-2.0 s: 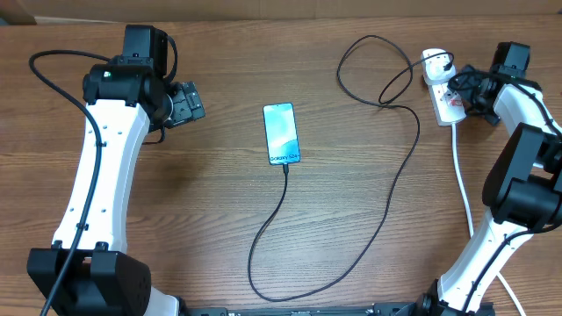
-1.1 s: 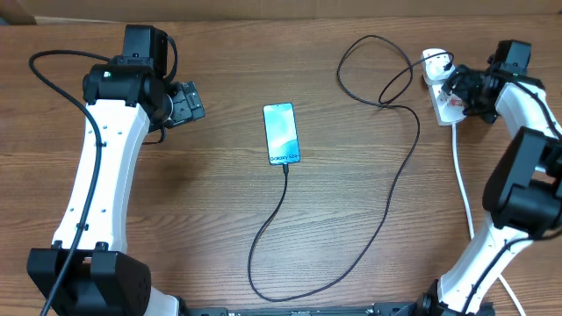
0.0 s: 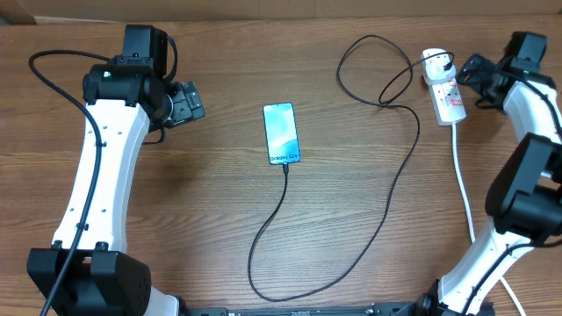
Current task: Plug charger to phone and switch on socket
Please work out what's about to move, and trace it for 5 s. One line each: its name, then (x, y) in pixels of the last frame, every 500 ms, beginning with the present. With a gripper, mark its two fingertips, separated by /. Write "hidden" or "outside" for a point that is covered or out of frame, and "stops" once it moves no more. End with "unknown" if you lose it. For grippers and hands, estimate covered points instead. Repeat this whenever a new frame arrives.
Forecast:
robot's right gripper: (466, 73)/(499, 95) (460, 83)/(491, 104) (457, 83)/(487, 105) (457, 84)/(487, 106) (454, 84)/(484, 105) (450, 86)/(480, 106) (482, 43)/(519, 65) (495, 91)/(541, 120) (484, 161)/(537, 188) (470, 192)/(523, 220) (466, 220)/(523, 244)

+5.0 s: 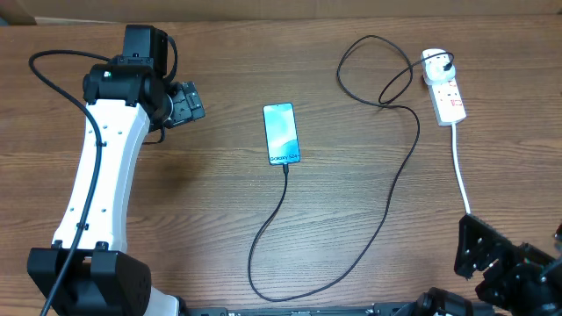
robot's right gripper: (466, 220)/(523, 244) (465, 222)/(523, 245) (465, 222)/(523, 245) (455, 227)/(513, 243) (447, 232)/(505, 242) (442, 241)/(501, 245) (428, 245)/(484, 238) (410, 194)/(460, 185) (402, 190)/(450, 183) (399, 182)/(445, 174) (395, 177)/(441, 168)

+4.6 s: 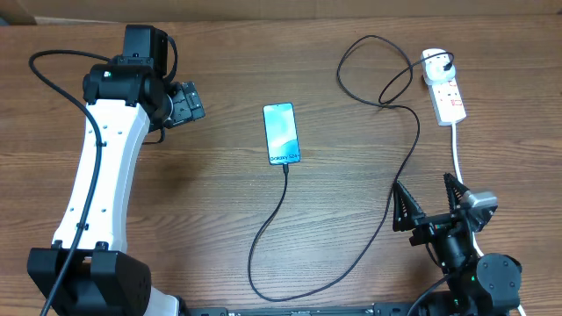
robot's left gripper: (148, 128)/(192, 111) (148, 128)/(192, 111) (148, 128)/(192, 111) (148, 128)/(192, 111) (148, 128)/(192, 111) (148, 128)/(192, 111) (148, 128)/(192, 111) (148, 128)/(192, 111) (148, 128)/(192, 111) (147, 138)/(193, 120) (149, 167)/(193, 149)
robot's right gripper: (397, 184)/(444, 176) (394, 177)/(439, 168) (393, 177)/(438, 167) (389, 181)/(432, 174) (391, 180)/(436, 174) stops

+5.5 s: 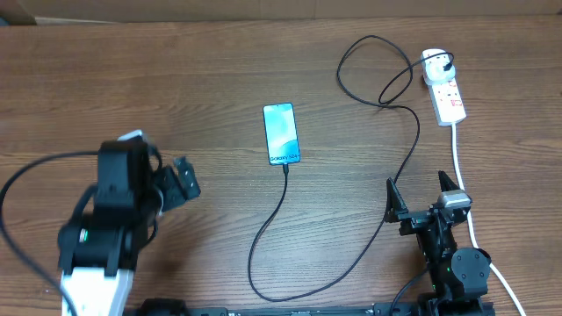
robot's left gripper: (143, 191)/(189, 172) (145, 210)/(189, 193) (151, 198)/(197, 191) (146, 187)/(195, 186) (150, 175)/(199, 179) (138, 177)/(188, 178) (140, 170)/(191, 176) (147, 174)/(195, 178) (143, 190)/(185, 182) (138, 189)/(184, 183) (137, 188)/(185, 184)

